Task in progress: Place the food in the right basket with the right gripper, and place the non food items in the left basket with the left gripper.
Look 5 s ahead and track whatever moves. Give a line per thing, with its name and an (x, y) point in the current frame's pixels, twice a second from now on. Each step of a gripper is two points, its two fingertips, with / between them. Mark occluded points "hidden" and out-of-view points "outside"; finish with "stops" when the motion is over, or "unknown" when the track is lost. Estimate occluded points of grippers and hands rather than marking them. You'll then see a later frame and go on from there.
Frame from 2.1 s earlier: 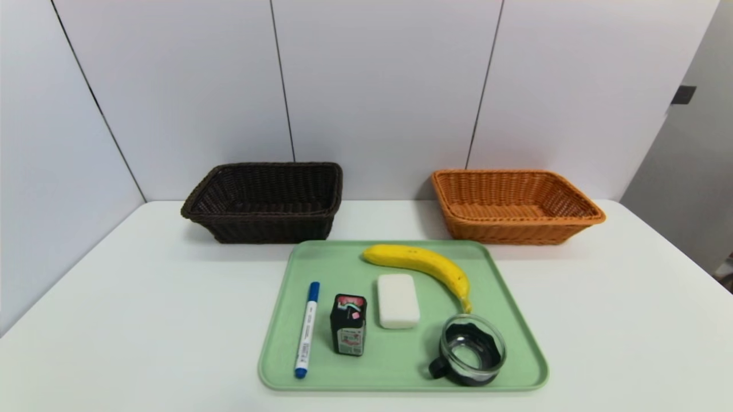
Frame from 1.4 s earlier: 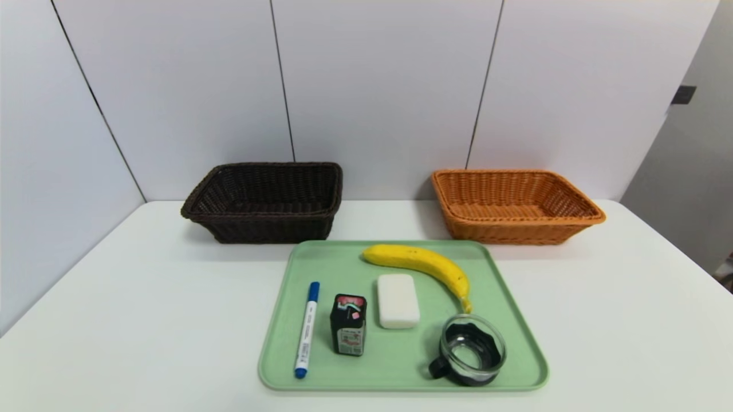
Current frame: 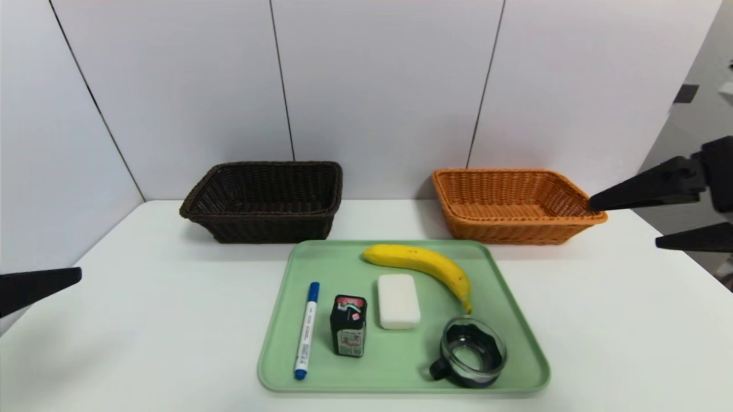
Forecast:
glass cup with black handle: (472, 351) (472, 351) (472, 351) (472, 351) (472, 351) (472, 351) (472, 351) (472, 351) (467, 353) (467, 353) (486, 327)
robot's left gripper: outside/(74, 274) (53, 263)/(126, 264) (117, 249)/(184, 247) (158, 258)/(225, 255) stops
robot's right gripper: (603, 204)/(665, 235) (512, 241)/(577, 271) (441, 262)/(514, 288) (411, 312)/(485, 328) (408, 330)/(480, 345) (400, 344)/(473, 356) (401, 347)/(473, 356) (402, 353)/(474, 356) (422, 354)/(451, 355) (437, 352)/(441, 352) (449, 328)/(453, 328)

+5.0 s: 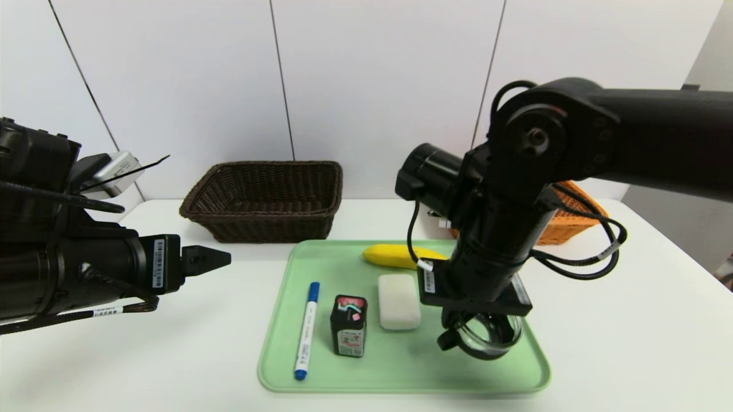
glass cup with black handle: (486, 327) (434, 204) (342, 133) (312, 158) (309, 181) (301, 192) (267, 195) (250, 194) (259, 194) stops
robot's left gripper: (160, 264)/(227, 257) (149, 255)/(217, 246) (142, 258)/(211, 250) (140, 261)/(210, 253) (138, 262)/(208, 254) (138, 264)/(208, 256) (138, 268)/(207, 261) (135, 261)/(205, 254) (138, 242)/(208, 234) (142, 249)/(211, 247) (119, 282)/(187, 288)
robot's right gripper: (449, 328)/(453, 328) (414, 207)/(418, 208) (330, 117)/(333, 119) (297, 141)/(299, 142) (298, 167)/(299, 168) (295, 177)/(297, 178) (290, 171)/(304, 181) (278, 121)/(305, 142) (322, 119)/(372, 127) (441, 144)/(508, 132) (496, 243)/(565, 222)

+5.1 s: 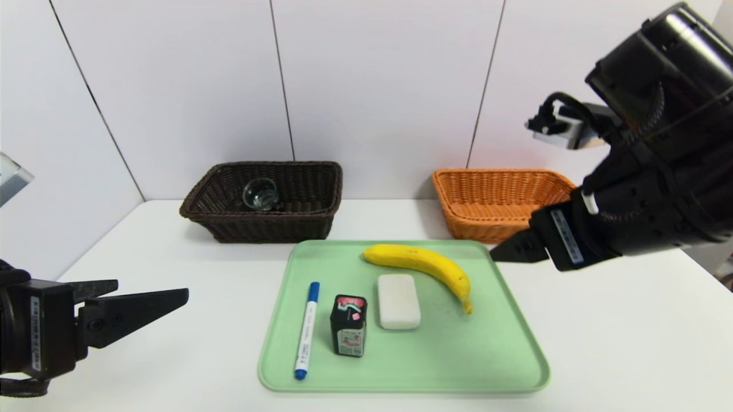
black chewing gum box: (349, 325) (349, 325) (349, 325) (349, 325) (349, 325) (349, 325) (349, 324) (349, 315) (346, 280) (366, 187) (449, 133)
robot's left gripper: (115, 286)/(182, 292) (106, 301)/(173, 311) (100, 310)/(168, 321) (102, 309)/(169, 321) (105, 310)/(173, 322) (112, 312)/(178, 325) (115, 312)/(181, 325) (117, 313)/(183, 326) (117, 314)/(183, 327) (117, 316)/(184, 330) (122, 312)/(188, 324)
robot's right gripper: (502, 262)/(569, 239) (482, 346)/(528, 308) (422, 364)/(446, 295) (391, 379)/(417, 306) (366, 366)/(394, 300) (347, 352)/(376, 293) (334, 347)/(364, 291) (332, 331)/(348, 300) (328, 310)/(343, 288) (345, 178)/(367, 171) (442, 116)/(462, 117)

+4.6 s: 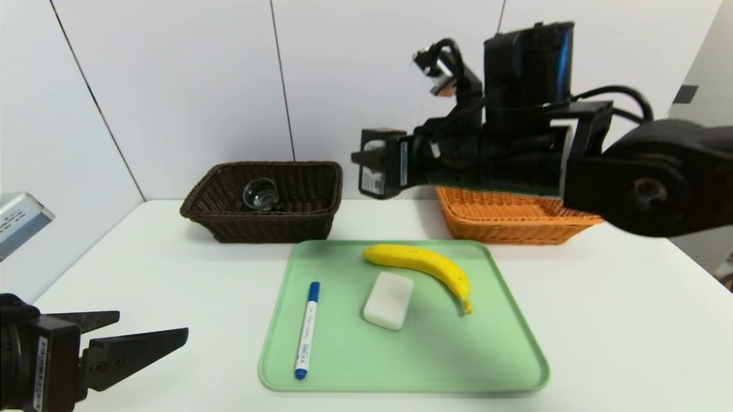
black chewing gum box: (381, 162) (466, 126) (477, 154) (478, 181) (473, 193) (471, 196) (471, 196) (471, 196) hidden hidden hidden
robot's left gripper: (118, 316)/(184, 330) (124, 310)/(190, 322) (129, 310)/(194, 322) (130, 308)/(195, 320) (129, 308)/(194, 320) (127, 309)/(192, 321) (124, 308)/(189, 319) (108, 315)/(171, 329) (98, 322)/(160, 338) (89, 334)/(149, 353) (86, 343)/(146, 364)
robot's right gripper: (362, 153)/(384, 149) (455, 118)/(475, 120) (467, 153)/(485, 154) (467, 178)/(485, 179) (459, 187)/(489, 188) (457, 152)/(499, 153) (480, 166)/(533, 171) (472, 237)/(528, 224) (443, 270)/(495, 249) (424, 276)/(472, 258) (418, 273)/(465, 256)

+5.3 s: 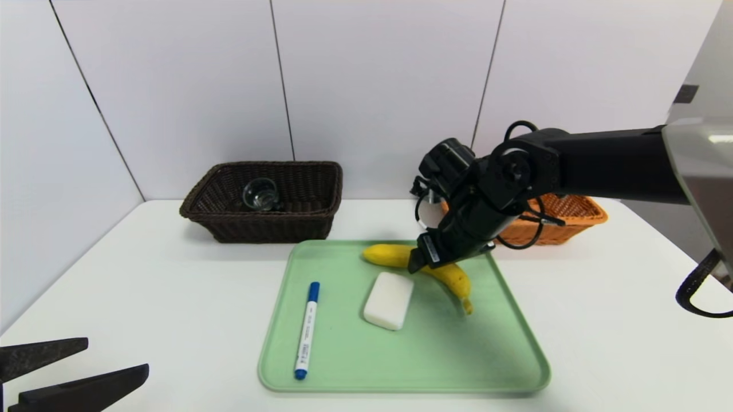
yellow banana: (426, 265) (426, 265) (425, 264) (420, 246) (413, 226) (427, 189) (464, 134) (497, 102) (517, 117) (521, 144) (519, 164)
robot's left gripper: (87, 343)/(146, 365) (88, 344)/(148, 366) (90, 341)/(150, 362) (92, 338)/(152, 358) (91, 338)/(151, 358) (92, 337)/(152, 357) (94, 334)/(155, 353) stops
robot's right gripper: (416, 271)/(462, 255) (413, 274)/(457, 259) (426, 270)/(448, 262) (426, 269)/(439, 264) (421, 255)/(435, 251) (414, 185)/(430, 185) (450, 108)/(463, 120) (494, 108)/(501, 126) (520, 119)/(523, 137) (521, 147)/(522, 162) (519, 166)/(520, 180)

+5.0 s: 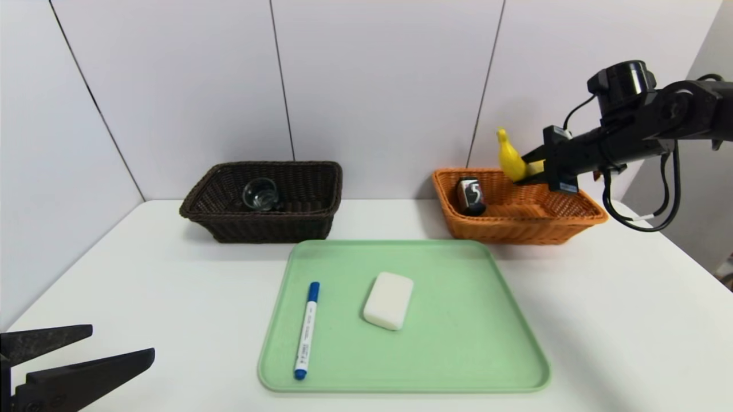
yellow banana: (519, 164) (518, 171) (515, 177) (512, 183) (513, 189) (515, 195) (517, 202) stops
robot's left gripper: (92, 330)/(152, 349) (91, 330)/(152, 349) (89, 333)/(149, 353) (88, 333)/(148, 353) (88, 333)/(148, 353) (88, 334)/(148, 354) (88, 331)/(148, 351) (117, 287)/(180, 298) (192, 249)/(256, 262) (258, 236)/(320, 249) (328, 235)/(393, 253)
robot's right gripper: (519, 166)/(520, 180) (519, 174)/(520, 188) (515, 180)/(517, 194) (514, 186)/(515, 199) (512, 188)/(515, 206) (511, 178)/(516, 212) (506, 120)/(518, 170) (491, 96)/(526, 155) (530, 130)/(589, 135) (562, 214)/(620, 193) (626, 269)/(693, 252)

